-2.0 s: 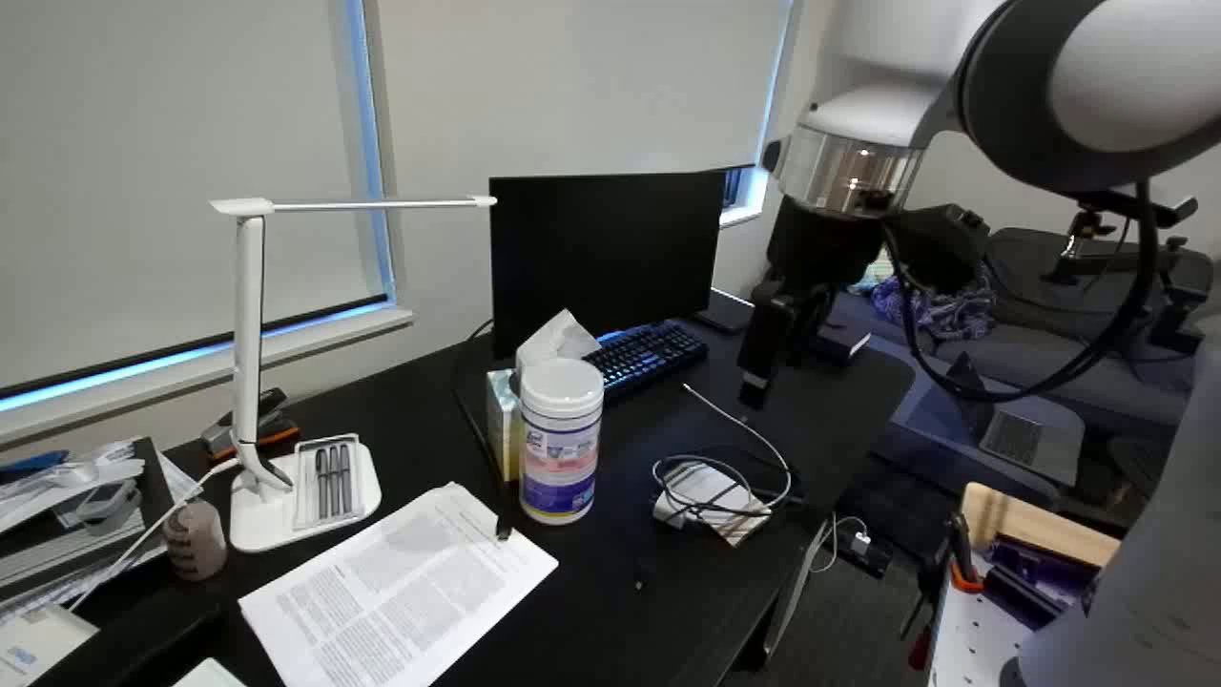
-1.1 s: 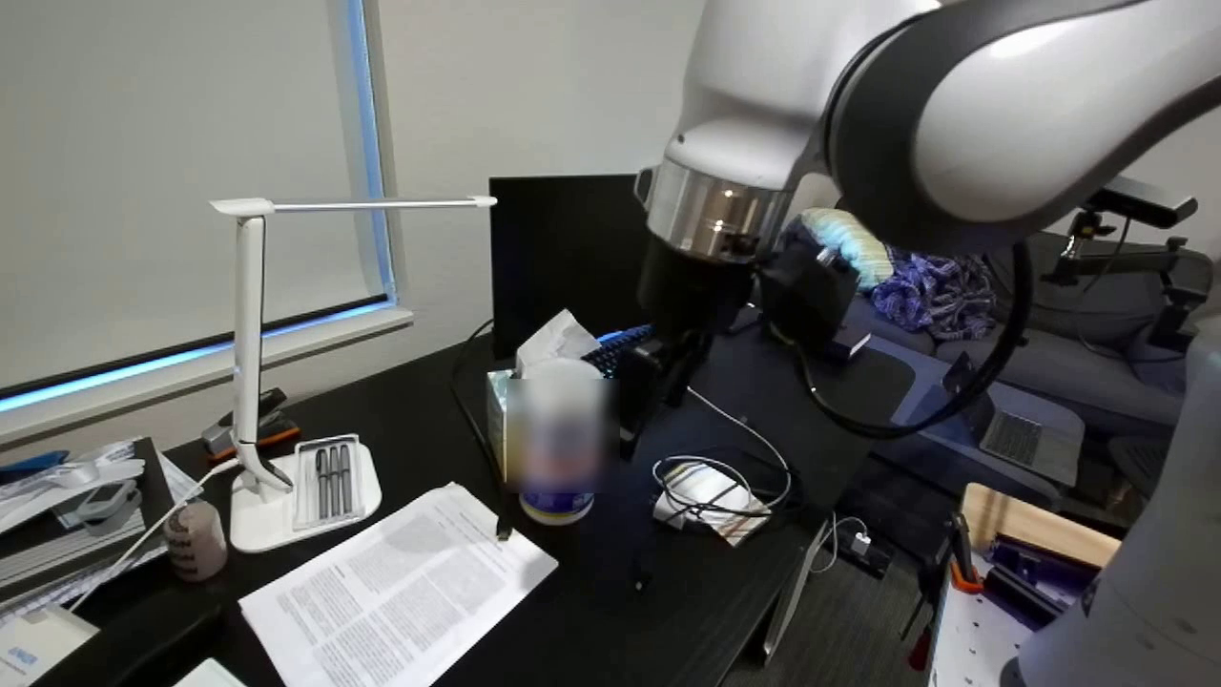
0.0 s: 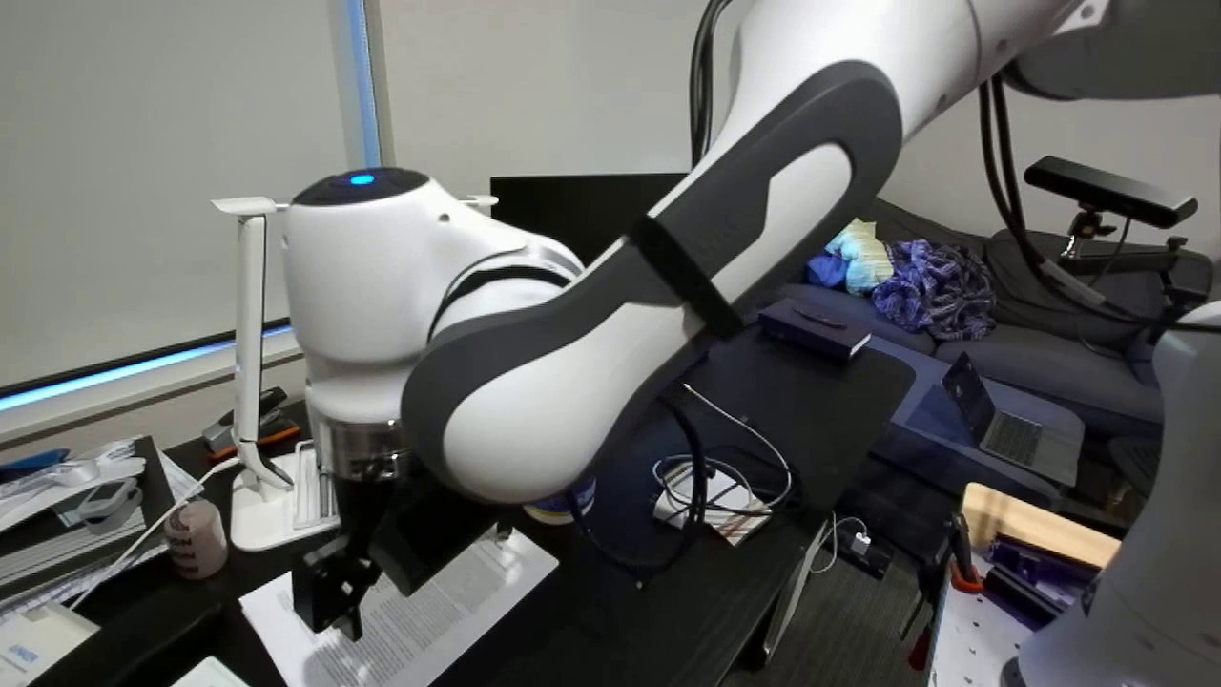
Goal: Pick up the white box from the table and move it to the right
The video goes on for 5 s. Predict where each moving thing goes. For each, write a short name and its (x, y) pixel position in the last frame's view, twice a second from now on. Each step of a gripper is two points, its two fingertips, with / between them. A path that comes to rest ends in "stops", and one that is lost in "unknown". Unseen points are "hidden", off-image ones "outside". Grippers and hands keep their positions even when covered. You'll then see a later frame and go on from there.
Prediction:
gripper: (444, 554)/(358, 623) (438, 556)/(352, 625) (411, 589)/(326, 662) (377, 621)/outside (363, 640)/outside (349, 649)/outside (323, 669)/outside (337, 652)/outside (330, 667)/outside outside outside

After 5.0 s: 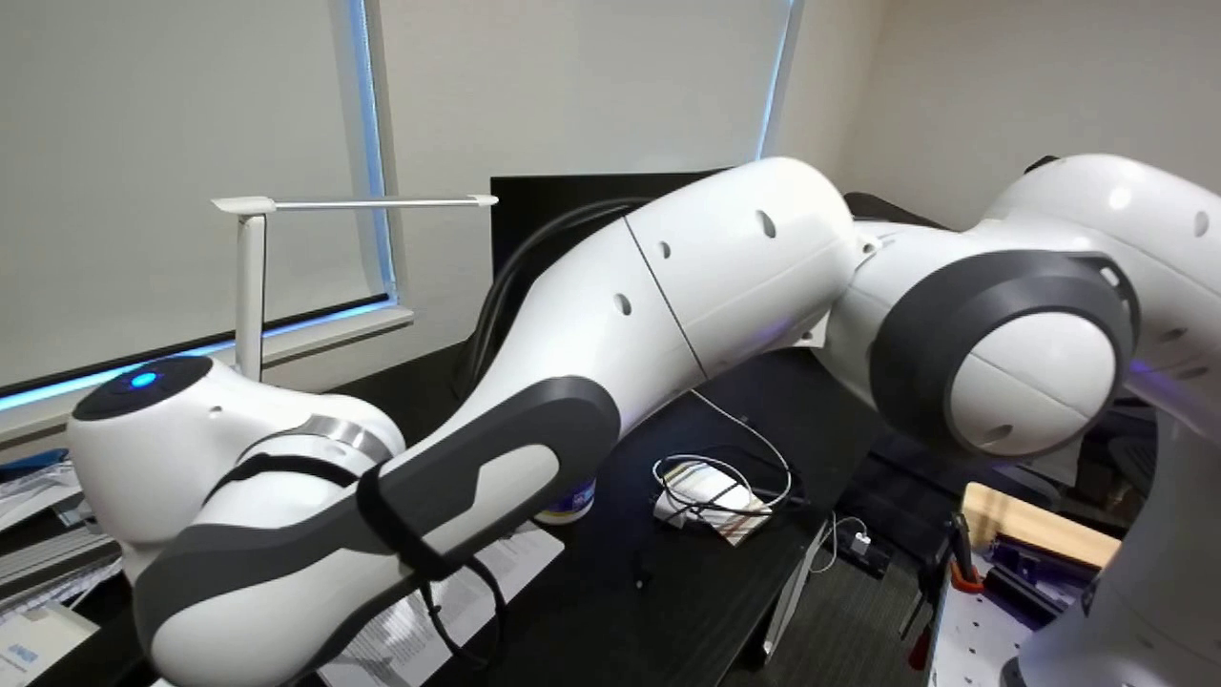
white box: hidden (168, 670) (243, 621) (319, 586) (346, 584) (447, 596) (594, 582) (661, 578) (660, 568) (668, 542) (664, 487)
gripper: outside (252, 662)/(232, 682) (312, 575)/(292, 592) (386, 525)/(368, 543) (415, 523)/(397, 541) (485, 545)/(469, 563) (631, 536)/(620, 551) (694, 527)/(684, 540) (679, 536)/(666, 547) (707, 537)/(693, 540) (701, 485)/(687, 482)

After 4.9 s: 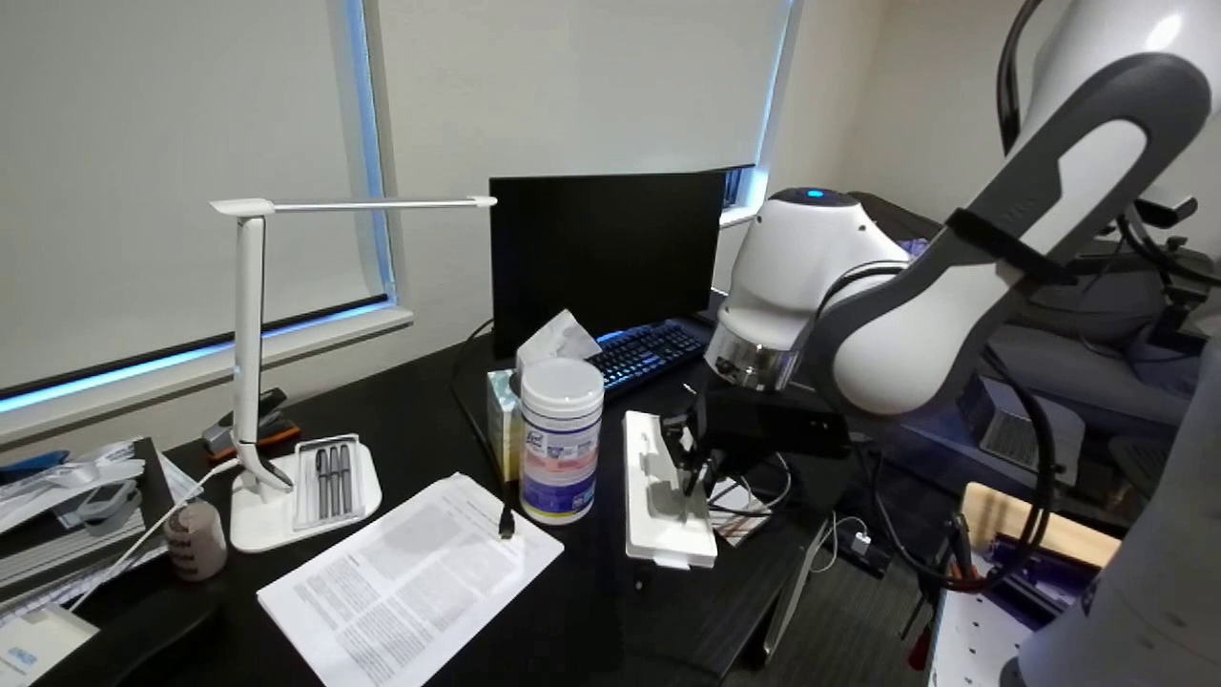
white box: (666, 490) (653, 465) (666, 407) (693, 363) (674, 349) (664, 367) (655, 390) (653, 409) stops
gripper: (703, 492)/(688, 490) (689, 474)/(675, 470) (693, 424)/(682, 417) (716, 385)/(707, 378) (686, 365)/(678, 358) (695, 388)/(688, 382) (674, 405)/(667, 399) (669, 425)/(662, 419) (671, 429)/(659, 419) (672, 423)/(643, 398) (685, 393)/(646, 360)

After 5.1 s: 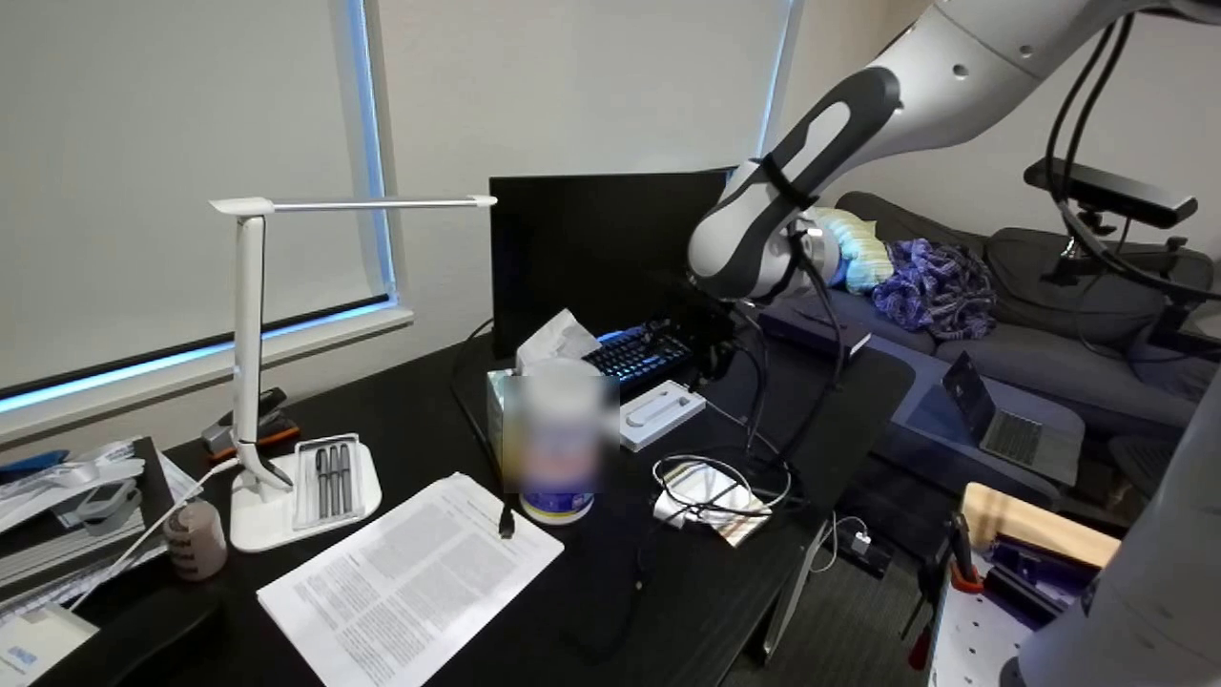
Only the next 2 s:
gripper: (691, 389)/(651, 357) (755, 373)/(699, 348) (778, 395)/(708, 382) (776, 402)/(708, 399) (764, 411)/(707, 428)

